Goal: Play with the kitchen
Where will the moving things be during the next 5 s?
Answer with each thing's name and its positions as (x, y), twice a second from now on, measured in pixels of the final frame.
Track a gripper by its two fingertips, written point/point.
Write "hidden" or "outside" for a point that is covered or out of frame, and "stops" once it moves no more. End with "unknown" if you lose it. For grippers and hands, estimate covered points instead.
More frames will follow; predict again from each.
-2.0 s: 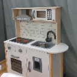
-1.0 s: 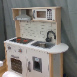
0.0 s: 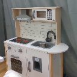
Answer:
gripper: outside/(4, 57) (1, 52)/(5, 54) (2, 49)/(7, 51) (5, 49)/(10, 50) (5, 49)/(10, 50) (6, 47)/(11, 48) (9, 47)/(9, 47) stops

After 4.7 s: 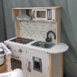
gripper: (9, 47)/(9, 47) (9, 47)/(9, 47) (9, 47)/(9, 47) (9, 47)/(9, 47) (9, 47)/(9, 47) (8, 46)/(9, 49) (4, 45)/(7, 52) (2, 46)/(5, 52) outside/(2, 53) outside/(2, 53) outside/(2, 50)

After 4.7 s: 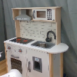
gripper: outside/(2, 51) outside/(1, 49) outside/(1, 48) outside/(1, 47) outside/(2, 45) outside/(4, 42) (1, 36)/(4, 38) (1, 33)/(5, 35) (3, 30)/(7, 32) (5, 28)/(9, 29) (7, 26)/(11, 26)

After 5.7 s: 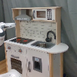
gripper: (10, 24)/(15, 24) (13, 23)/(18, 22) (16, 23)/(22, 23) (21, 21)/(26, 22) (24, 18)/(31, 19) (28, 17)/(34, 18) (30, 18)/(36, 19) (31, 17)/(37, 18) (31, 16)/(37, 17) (33, 16)/(38, 16) (32, 16)/(38, 16)

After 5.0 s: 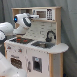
white toy microwave door: (44, 14) (43, 14) (43, 15) (43, 15) (42, 15) stops
gripper: (32, 16)/(38, 16) (35, 16)/(35, 16) (33, 16)/(33, 16) (33, 16)/(33, 16) (32, 17)/(32, 17) (31, 17)/(31, 17) (31, 15)/(31, 15) (28, 14)/(34, 15) (23, 9)/(30, 10) (17, 7)/(24, 8) (14, 6)/(21, 8)

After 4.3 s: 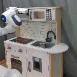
gripper: (19, 7)/(26, 8) (15, 7)/(22, 8) (11, 6)/(18, 7) (8, 5)/(16, 7) (6, 5)/(13, 7) (5, 5)/(12, 8) (4, 6)/(11, 9) (4, 7)/(11, 10) (3, 7)/(10, 10) (4, 8)/(11, 12) (6, 8)/(12, 13)

